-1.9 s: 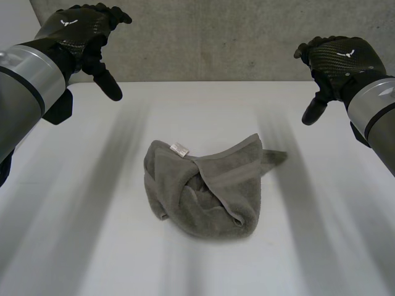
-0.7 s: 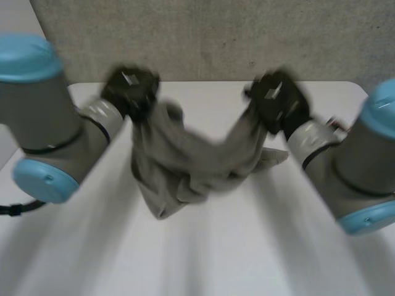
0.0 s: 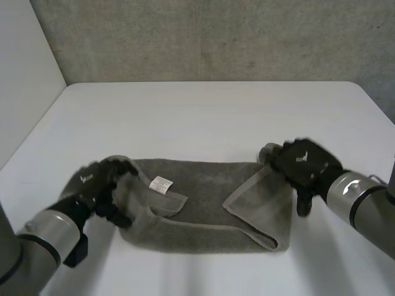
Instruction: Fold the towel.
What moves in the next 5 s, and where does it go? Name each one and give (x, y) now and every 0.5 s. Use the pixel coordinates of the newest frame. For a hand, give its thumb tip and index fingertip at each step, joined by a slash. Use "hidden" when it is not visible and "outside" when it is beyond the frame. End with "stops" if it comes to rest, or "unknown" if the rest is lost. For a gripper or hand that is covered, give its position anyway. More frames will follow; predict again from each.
gray towel: (195, 203) (195, 203) (195, 204) (194, 203) (192, 201) (192, 200) (195, 199) (202, 195) (200, 187) (197, 179) (196, 176)
left robot hand: (128, 224)/(136, 172) (146, 206)/(167, 163) (131, 240)/(162, 200) (138, 229)/(170, 188) (144, 217)/(178, 176) (146, 223)/(187, 183) (133, 243)/(173, 220) (143, 210)/(173, 193) (119, 217)/(137, 181) (94, 224)/(102, 170) (109, 234)/(143, 192)
right robot hand: (303, 214)/(266, 158) (273, 218)/(230, 174) (259, 215)/(230, 191) (277, 202)/(252, 178) (295, 188)/(275, 166) (315, 182)/(299, 159) (327, 181)/(313, 160) (325, 167)/(312, 146) (324, 184)/(308, 164) (322, 200)/(304, 183) (323, 193)/(310, 173)

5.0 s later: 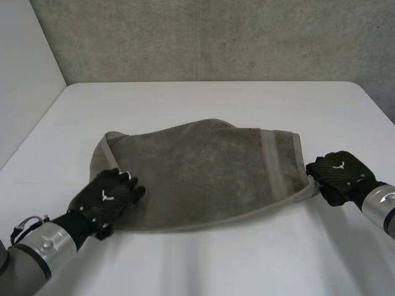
gray towel: (196, 176) (196, 173) (197, 172) (197, 172) (199, 170) (195, 172) (182, 181) (178, 177) (176, 171) (174, 161) (176, 124)
left robot hand: (109, 234)/(143, 192) (109, 234)/(133, 213) (104, 221)/(128, 198) (99, 219)/(122, 198) (90, 206)/(109, 188) (66, 159)/(82, 143) (52, 115)/(65, 102) (72, 80)/(85, 67) (90, 56)/(101, 42) (89, 66)/(99, 54) (82, 79)/(91, 67)
right robot hand: (323, 193)/(310, 173) (333, 182)/(325, 165) (332, 182)/(325, 165) (332, 183)/(324, 165) (337, 176)/(330, 162) (342, 156)/(330, 139) (284, 166)/(268, 121) (189, 210)/(180, 145) (159, 228)/(157, 164) (193, 201)/(189, 156) (242, 151)/(236, 132)

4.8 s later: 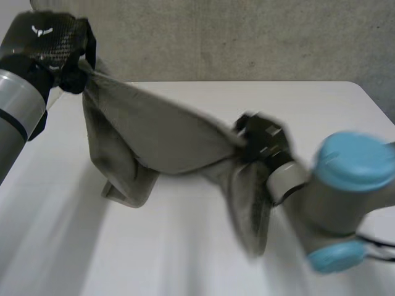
gray towel: (172, 148) (183, 89) (195, 30) (210, 76) (226, 147) (219, 158) (219, 161) (218, 160) (214, 157) (210, 153) (209, 152)
left robot hand: (82, 79)/(91, 67) outside outside outside (91, 144)/(95, 131) (94, 149)/(101, 128) (141, 181)/(163, 133) (156, 199)/(180, 160) (170, 194)/(185, 156) (184, 188)/(189, 153) (175, 180)/(177, 155)
right robot hand: (242, 151)/(236, 132) outside outside outside (289, 187)/(283, 158) (321, 190)/(317, 167) (320, 192)/(314, 170) (315, 183)/(309, 164) (307, 158)/(298, 141) (298, 134)/(287, 117) (293, 126)/(282, 112)

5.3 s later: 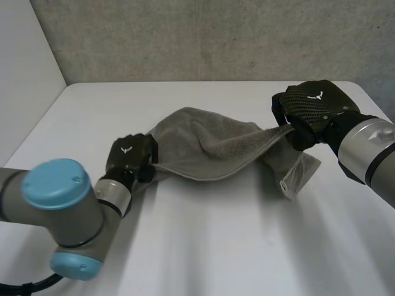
gray towel: (212, 152) (236, 145) (217, 66) (205, 99) (205, 146) (210, 152) (210, 152) (204, 120) (212, 164) (193, 43) (202, 122)
left robot hand: (151, 173)/(155, 161) (112, 119)/(117, 105) outside (127, 162)/(130, 147) (127, 167)/(132, 149) (127, 175)/(135, 151) (118, 173)/(125, 147) (51, 109)/(61, 86) (74, 138)/(87, 114) (44, 33)/(52, 25) (70, 144)/(76, 128)
right robot hand: (293, 136)/(283, 124) (322, 117)/(309, 105) outside (284, 172)/(263, 149) (295, 181)/(277, 158) (315, 196)/(301, 173) (322, 195)/(310, 174) (370, 128)/(359, 109) (362, 146)/(346, 129) (375, 41)/(366, 28) (333, 146)/(318, 127)

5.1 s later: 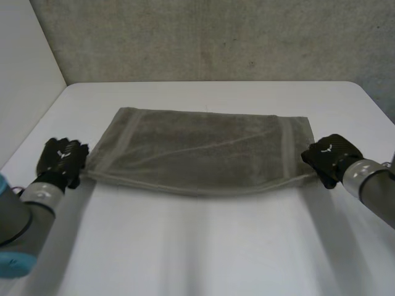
gray towel: (205, 150) (210, 159) (215, 167) (218, 172) (218, 172) (222, 172) (227, 173) (223, 176) (217, 179) (211, 183) (213, 184)
left robot hand: (79, 179)/(85, 160) (89, 170)/(99, 142) (98, 161)/(113, 123) (103, 157)/(116, 110) (99, 161)/(103, 106) (99, 164)/(102, 106) (100, 166)/(103, 108) (110, 157)/(113, 96) (122, 145)/(126, 81) (135, 133)/(139, 65) (164, 155)/(171, 93)
right robot hand: (322, 179)/(305, 159) (330, 169)/(312, 142) (338, 160)/(319, 124) (342, 166)/(322, 128) (338, 198)/(322, 163) (280, 190)/(265, 163) (208, 172)/(194, 154) (191, 184)/(175, 164) (188, 203)/(169, 179) (185, 222)/(163, 195) (241, 179)/(224, 120)

